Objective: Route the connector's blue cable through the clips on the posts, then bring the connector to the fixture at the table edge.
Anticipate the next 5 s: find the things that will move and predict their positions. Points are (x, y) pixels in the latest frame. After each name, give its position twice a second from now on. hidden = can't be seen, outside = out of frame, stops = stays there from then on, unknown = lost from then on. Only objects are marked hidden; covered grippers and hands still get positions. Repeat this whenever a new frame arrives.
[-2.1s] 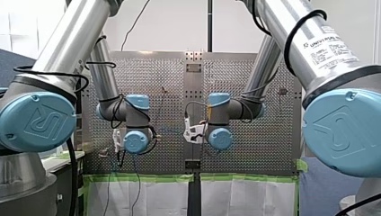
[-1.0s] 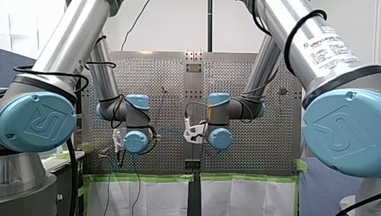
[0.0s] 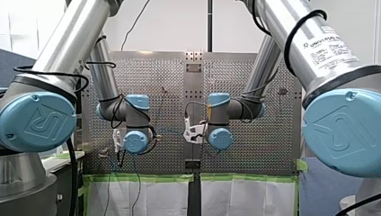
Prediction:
thin blue cable: (142, 156) (142, 156) (142, 156) (142, 156) (142, 156) (142, 156) (142, 156) (142, 156) (142, 155) (143, 151) (144, 146)
robot's left gripper: (150, 132) (150, 132) (150, 132) (150, 132) (150, 132) (150, 132) (150, 132) (151, 134) (149, 139) (151, 124) (150, 105)
robot's right gripper: (204, 127) (204, 127) (204, 127) (204, 127) (204, 127) (204, 127) (204, 127) (209, 133) (210, 136) (202, 116) (202, 95)

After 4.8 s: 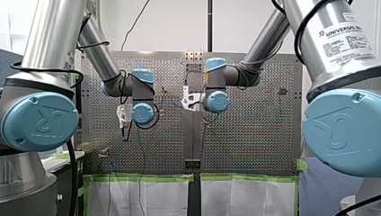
robot's left gripper: (151, 110) (151, 102) (152, 97) (147, 94) (147, 91) (149, 93) (151, 95) (152, 93) (152, 95) (150, 96) (151, 92)
robot's right gripper: (201, 102) (205, 93) (207, 90) (206, 90) stops

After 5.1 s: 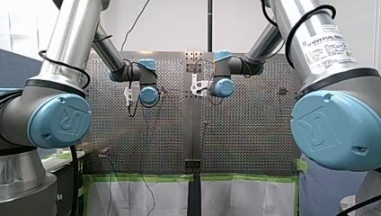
thin blue cable: (146, 142) (145, 142) (144, 143) (145, 143) (147, 143) (150, 143) (153, 143) (154, 143) stops
robot's left gripper: (151, 91) (151, 90) (150, 95) (151, 94) (147, 99) (152, 101) (156, 104) (152, 99) (155, 89) stops

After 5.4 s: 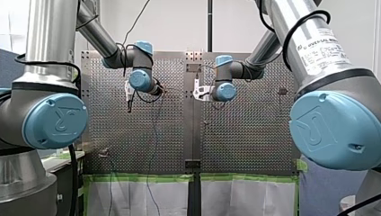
robot's left gripper: (158, 90) (159, 89) (167, 87) (177, 88) (176, 89) (176, 90) (175, 92) (170, 93) (175, 91) (173, 91) (174, 96)

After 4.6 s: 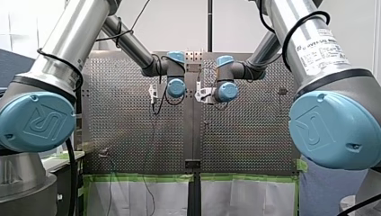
thin blue cable: (153, 142) (153, 143) (154, 144) (154, 146) (154, 147) (155, 148) (155, 149) stops
robot's left gripper: (174, 91) (174, 97) (178, 104) (179, 107) (183, 119) (184, 119) (186, 124) (187, 125) (189, 126) (192, 128) (194, 128)
robot's right gripper: (210, 98) (210, 101) (211, 106) (213, 111) (217, 114) (222, 116) (221, 118) (224, 120) (228, 120) stops

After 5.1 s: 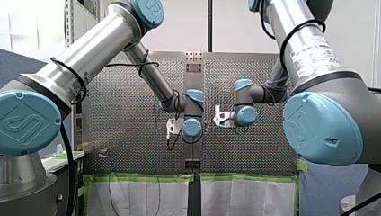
robot's right gripper: (230, 122) (232, 122) (233, 122) (233, 122) (236, 122) (239, 121) (238, 123) (242, 121) (243, 121) stops

